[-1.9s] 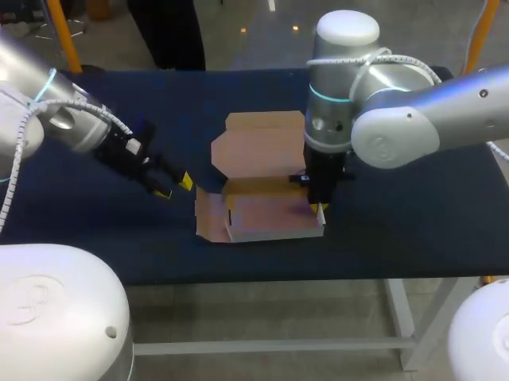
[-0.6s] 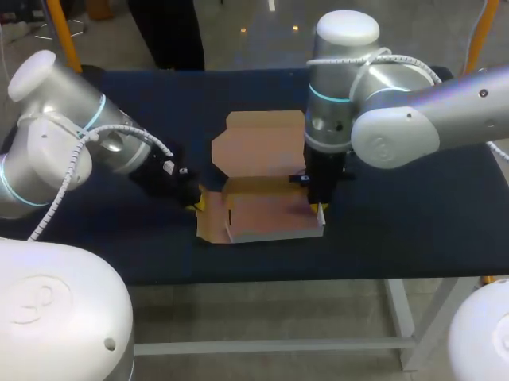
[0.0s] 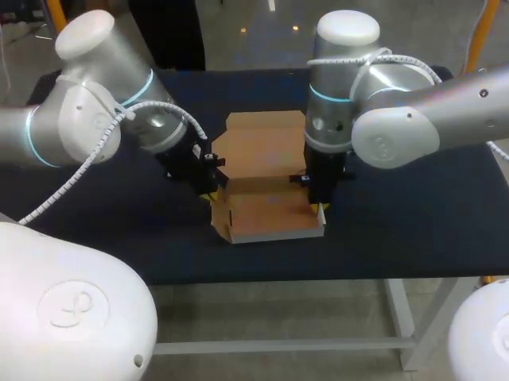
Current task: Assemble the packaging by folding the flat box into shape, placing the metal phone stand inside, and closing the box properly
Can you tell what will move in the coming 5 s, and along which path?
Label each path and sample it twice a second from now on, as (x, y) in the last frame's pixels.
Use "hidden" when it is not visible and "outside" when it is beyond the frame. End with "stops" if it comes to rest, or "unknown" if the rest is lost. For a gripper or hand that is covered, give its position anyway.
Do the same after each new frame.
robot's left gripper: (211, 195) (216, 190) (183, 190) (166, 200) (170, 209) (181, 214) (190, 214) (196, 210) (207, 204) (214, 200) (218, 200)

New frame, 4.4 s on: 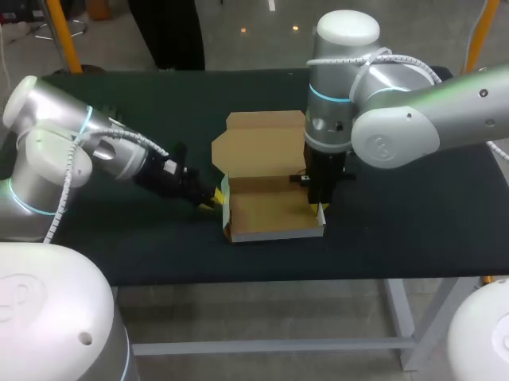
robot's left gripper: (213, 201) (217, 200) (223, 199) (227, 201) (229, 203) (232, 205) (227, 204) (227, 207) stops

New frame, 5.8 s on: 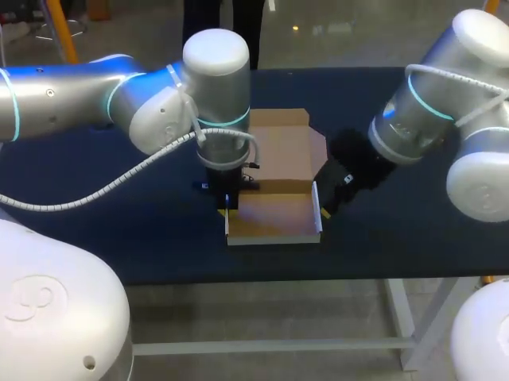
cardboard box: (270, 177) (267, 177) (262, 176) stops
robot's left gripper: (226, 210) (222, 209) (218, 208) (214, 207) (219, 205) (215, 206) (218, 201) (214, 198) (200, 201) (180, 204) (161, 200)
robot's right gripper: (340, 200) (357, 208) (373, 214) (377, 214) (377, 214) (377, 214) (376, 215) (376, 216) (376, 215) (387, 206) (406, 207)

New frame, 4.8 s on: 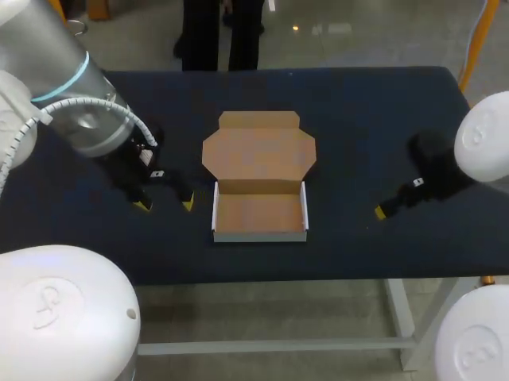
robot's left gripper: (166, 202) (159, 197) (154, 198) (147, 197) (146, 200) (146, 200) (142, 199) (133, 196) (127, 191) (122, 181) (112, 176)
robot's right gripper: (399, 206) (416, 207) (429, 206) (434, 201) stops

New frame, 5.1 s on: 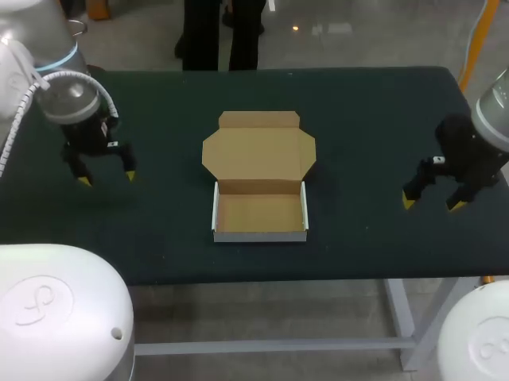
robot's left gripper: (109, 176) (108, 175) (113, 177) (110, 173) (109, 162) (104, 153) (104, 145) (103, 138) (103, 134) (103, 131) (102, 127)

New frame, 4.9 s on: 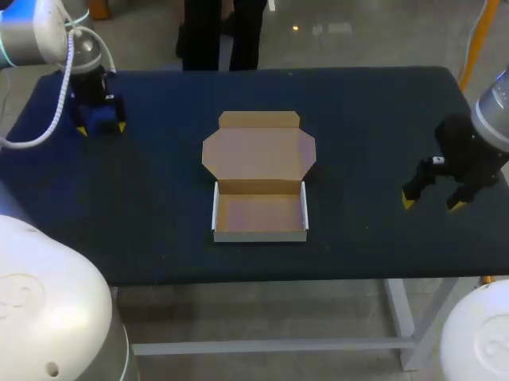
dark metal phone stand: (104, 119) (104, 119) (104, 119) (104, 119) (102, 119) (100, 119) (100, 123) (101, 128) (102, 133) (103, 137) (108, 140)
robot's left gripper: (102, 127) (103, 123) (103, 120) (103, 118) (102, 117) (100, 114) (99, 119) (102, 125) (102, 132) (103, 136) (107, 138)
robot's right gripper: (432, 203) (432, 203) (432, 203) (432, 203) (432, 203) (432, 203) (426, 196) (414, 190) (405, 192) (393, 200) (388, 201)

